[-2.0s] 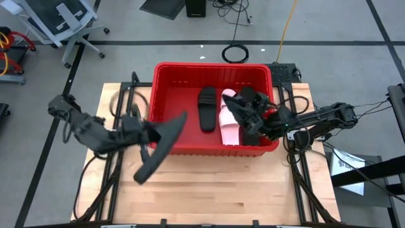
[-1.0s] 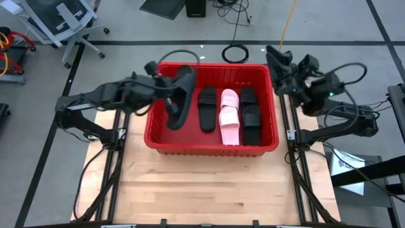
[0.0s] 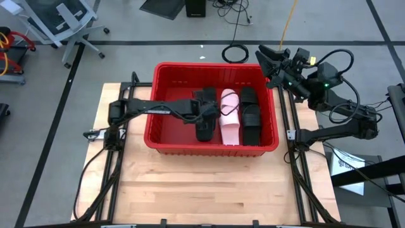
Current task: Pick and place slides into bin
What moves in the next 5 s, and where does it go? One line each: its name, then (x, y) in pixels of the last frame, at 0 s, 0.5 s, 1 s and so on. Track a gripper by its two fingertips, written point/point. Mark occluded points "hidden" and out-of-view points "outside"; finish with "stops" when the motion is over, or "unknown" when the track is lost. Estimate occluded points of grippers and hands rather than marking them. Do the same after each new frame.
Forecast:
black slide sandal: (206, 116) (205, 121) (205, 123) stops
robot's left gripper: (204, 105)/(204, 105) (208, 112)/(208, 112) (207, 117)/(207, 117) (209, 115)/(209, 115) (207, 115)/(208, 121) (208, 117)/(209, 125) (208, 120)/(208, 129) (207, 114)/(208, 123) (201, 109)/(203, 119) (186, 105)/(188, 116) (175, 101)/(177, 112)
robot's right gripper: (257, 51)/(259, 46) (256, 51)/(258, 46) (255, 53)/(257, 48) (255, 53)/(257, 48) (254, 54)/(256, 49) (251, 56)/(253, 51) (246, 59)/(248, 54) (246, 60)/(247, 55) (240, 65)/(242, 60) (241, 58)/(241, 53) (233, 64)/(234, 59)

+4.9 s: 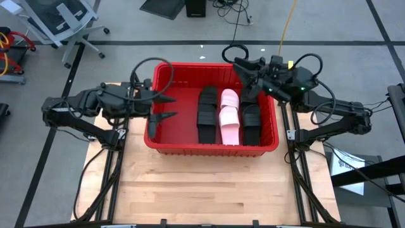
robot's left gripper: (175, 101)/(176, 113) (177, 102)/(178, 112) (170, 110)/(169, 122) (141, 94)/(140, 106) (122, 84)/(122, 94) (111, 77)/(111, 86) (120, 86)/(120, 94) (133, 103)/(131, 110) (139, 107)/(137, 113) (146, 112)/(146, 119) (153, 119)/(154, 127)
robot's right gripper: (234, 63)/(236, 58) (232, 71)/(232, 65) (240, 84)/(237, 75) (276, 74)/(272, 65) (308, 73)/(303, 63) (318, 78)/(313, 68) (322, 86)/(316, 77) (316, 104)/(309, 96) (305, 104)/(299, 97) (280, 111)/(279, 103) (255, 123)/(256, 115)

